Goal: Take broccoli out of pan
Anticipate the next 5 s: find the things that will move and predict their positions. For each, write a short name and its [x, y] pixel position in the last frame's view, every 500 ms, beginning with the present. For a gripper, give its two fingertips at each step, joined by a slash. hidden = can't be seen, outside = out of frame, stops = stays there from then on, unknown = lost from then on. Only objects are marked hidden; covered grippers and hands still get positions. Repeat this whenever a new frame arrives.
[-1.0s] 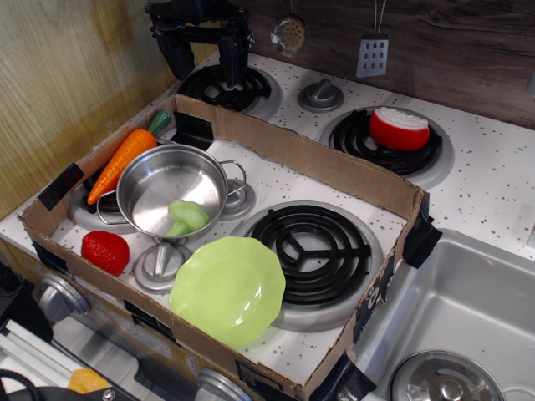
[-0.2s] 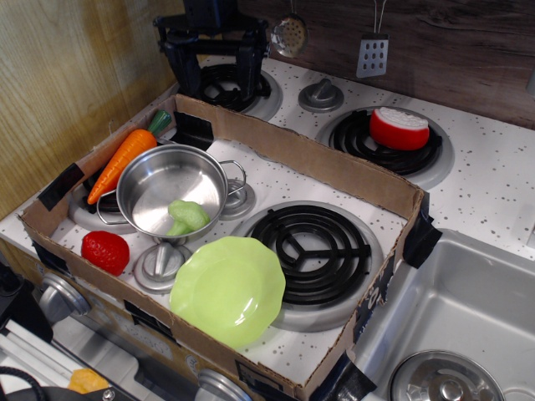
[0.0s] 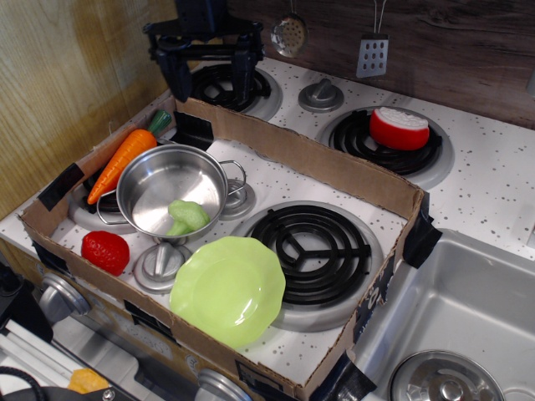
green toy broccoli: [187, 219] [187, 219] [187, 219] [187, 219] [187, 219] [187, 219] [187, 219] [185, 218] [176, 210] [182, 160] [268, 151]
black robot gripper: [182, 101]/[242, 101] [161, 128]/[224, 114] [170, 162]/[234, 144] [162, 187]/[226, 167] [157, 203]/[221, 184] [152, 213]/[215, 195] [153, 225]/[207, 208] [164, 222]/[202, 209] [155, 210]/[194, 198] [161, 161]/[202, 152] [245, 153]/[284, 142]

